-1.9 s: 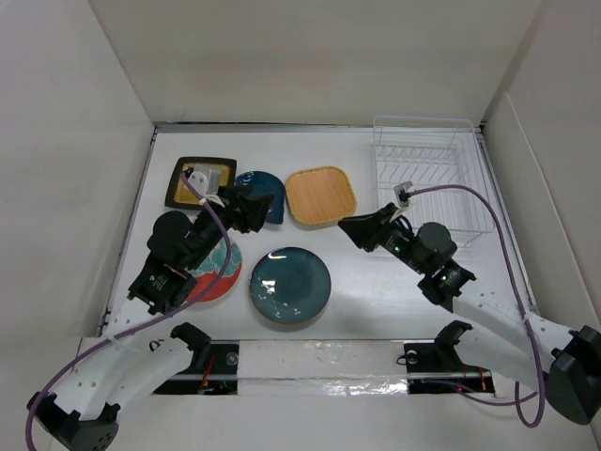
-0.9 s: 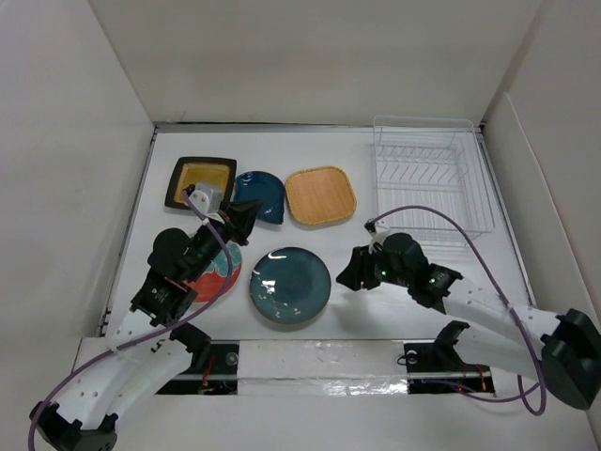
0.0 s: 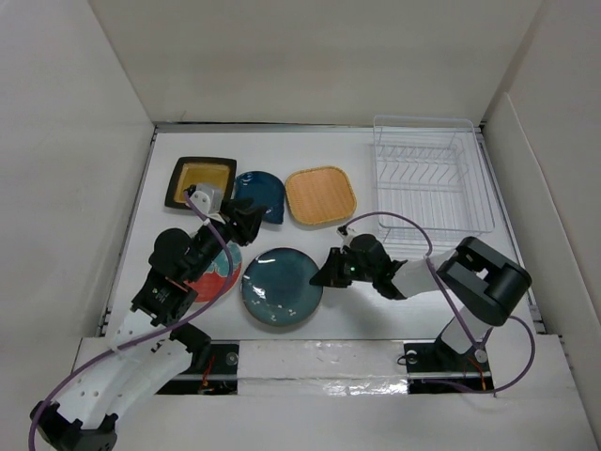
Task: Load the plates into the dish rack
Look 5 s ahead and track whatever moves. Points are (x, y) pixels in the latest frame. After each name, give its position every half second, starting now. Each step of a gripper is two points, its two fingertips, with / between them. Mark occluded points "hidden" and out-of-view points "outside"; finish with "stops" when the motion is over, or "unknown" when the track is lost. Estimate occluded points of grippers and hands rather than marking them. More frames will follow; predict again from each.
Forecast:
dark teal round plate: (282, 287) (314, 272) (380, 165) (447, 135) (483, 124) (475, 131) (475, 131) (479, 134) (475, 142) (472, 154) (471, 155)
robot's left gripper: (254, 198)/(264, 203) (255, 199)/(265, 203) (253, 199)/(263, 205) (253, 206)/(262, 213) (256, 210)/(264, 217) stops
robot's right gripper: (313, 280)/(315, 280) (341, 264)/(342, 264) (412, 172)/(412, 172) (484, 143)/(484, 143) (508, 132)/(509, 132) (498, 137)/(499, 137) (499, 134)/(500, 134) (505, 135)/(505, 135) (495, 149)/(496, 150) (492, 139)/(501, 142) (475, 97)/(476, 97)

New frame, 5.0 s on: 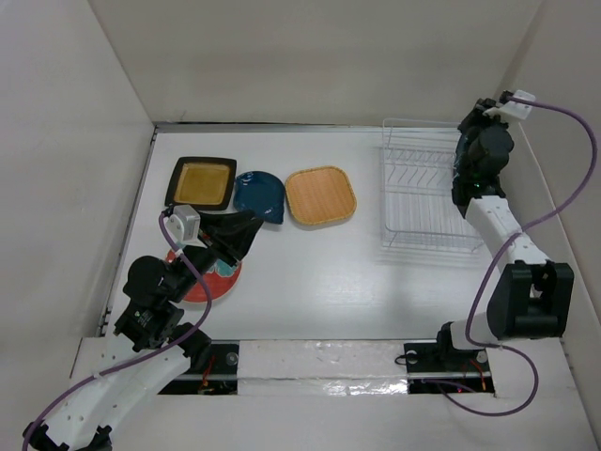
red and teal round plate: (205, 267) (205, 267) (204, 267) (204, 267) (196, 272) (240, 242) (346, 196) (452, 150) (459, 143) stops
robot's right gripper: (481, 98)/(484, 99) (325, 143)/(326, 143) (250, 236)/(259, 234) (233, 258)/(242, 257) (228, 260)/(228, 260) (269, 228)/(270, 228) (364, 168)/(366, 169) (477, 145)/(480, 146) (471, 131)/(473, 131) (489, 123)/(491, 123) (479, 141)/(481, 142)

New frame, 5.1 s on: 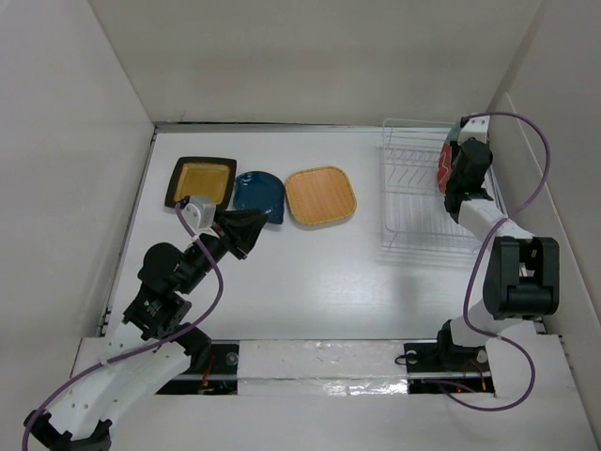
square wooden plate: (320, 195) (320, 195) (320, 195) (320, 195) (319, 194) (316, 188) (318, 185) (323, 176) (390, 144) (450, 131) (449, 145)
robot's right gripper: (474, 147)/(476, 147) (461, 133)/(488, 141) (376, 137)/(376, 137) (320, 214)/(325, 216) (314, 214)/(322, 225) (318, 212)/(319, 214) (323, 206)/(325, 208) (339, 176)/(342, 177) (420, 110)/(424, 112) (480, 95)/(484, 96) (464, 104)/(468, 105)

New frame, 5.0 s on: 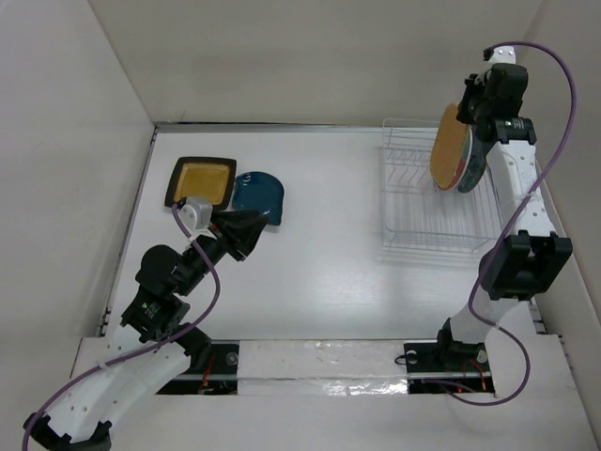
square wooden plate: (449, 145) (450, 146) (451, 113) (440, 141) (435, 157) stops
dark blue leaf-shaped plate: (257, 198) (257, 198) (257, 198) (257, 198) (257, 198) (257, 198) (257, 198) (257, 198) (257, 198) (270, 191) (331, 154)
robot's right gripper: (464, 104)/(468, 105) (462, 111)/(466, 112) (471, 84)/(475, 85) (456, 112)/(459, 112) (454, 134)/(457, 135) (454, 124)/(478, 135) (339, 146)/(343, 147) (281, 186)/(295, 189) (276, 191)/(281, 193) (286, 194)/(288, 195) (357, 125)/(359, 125)

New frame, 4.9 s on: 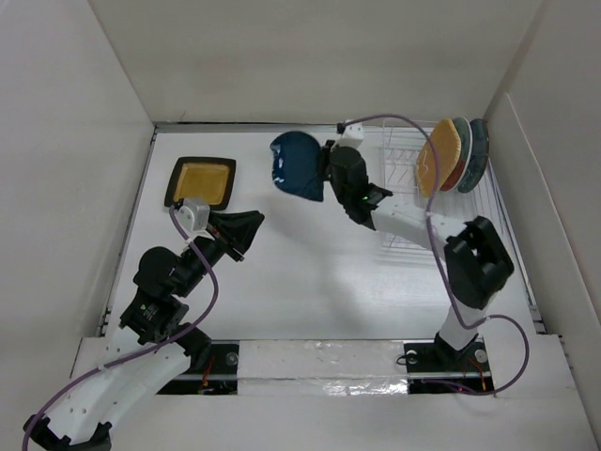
dark blue leaf-shaped plate: (298, 165) (421, 124) (424, 128) (433, 130) (429, 142) (429, 147) (429, 149) (430, 152) (417, 155) stops
robot's right gripper: (322, 153)/(324, 153) (447, 110)/(449, 111) (438, 115)/(440, 115) (449, 117)/(450, 117) (442, 130)/(444, 129) (438, 137)/(439, 137) (432, 139)/(433, 139) (438, 140)/(439, 140) (414, 156)/(423, 157) (407, 155)/(423, 156) (285, 155)/(285, 155)

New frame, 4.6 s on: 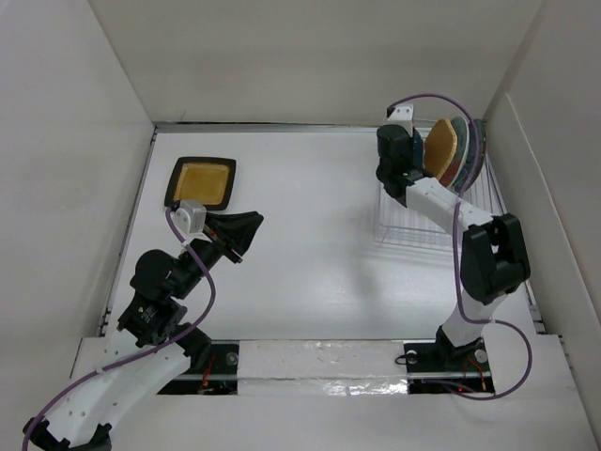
black and yellow square plate: (201, 183) (201, 183) (201, 183) (202, 184) (203, 187) (219, 189) (240, 206) (251, 213) (268, 185) (286, 157) (337, 135)
robot's right gripper: (399, 146)/(408, 146) (267, 171)/(269, 171) (232, 192)/(243, 194) (218, 189)/(226, 196) (222, 193)/(222, 193) (244, 196)/(244, 196) (270, 215)/(270, 215) (270, 230)/(276, 232) (267, 229)/(267, 229) (289, 189)/(290, 189) (408, 122)/(411, 122)

